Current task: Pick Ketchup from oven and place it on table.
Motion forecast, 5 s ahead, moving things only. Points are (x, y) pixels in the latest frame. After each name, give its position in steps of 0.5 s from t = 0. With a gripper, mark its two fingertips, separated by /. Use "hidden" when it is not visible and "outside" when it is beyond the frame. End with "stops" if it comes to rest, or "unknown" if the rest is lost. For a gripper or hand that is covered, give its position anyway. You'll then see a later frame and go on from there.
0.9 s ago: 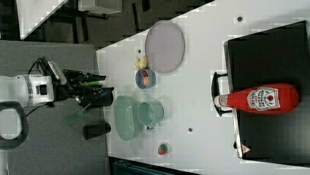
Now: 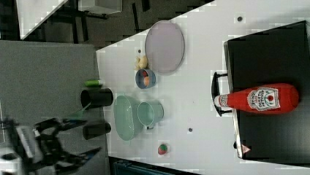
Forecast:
red ketchup bottle: (259, 99) (259, 99) (259, 99) (259, 99) (260, 99) (261, 99) (240, 90) (209, 84) (159, 87) (113, 90) (162, 98)
black robot gripper: (87, 122)/(101, 148) (148, 109)/(158, 140) (209, 97)/(214, 132) (246, 89)/(248, 125) (252, 88)/(253, 119) (257, 87)/(258, 113) (234, 80)/(236, 106) (202, 75)/(205, 100) (155, 81)/(162, 99) (112, 86)/(121, 97) (158, 96)/(167, 106)

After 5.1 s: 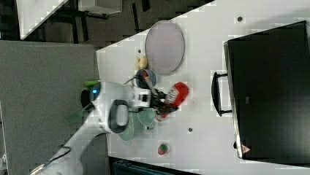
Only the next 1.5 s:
red ketchup bottle: (173, 100) (179, 101) (184, 102) (189, 103)
black robot gripper: (170, 98)/(178, 108) (142, 92)/(152, 105) (114, 85)/(126, 102) (86, 79)/(100, 98)

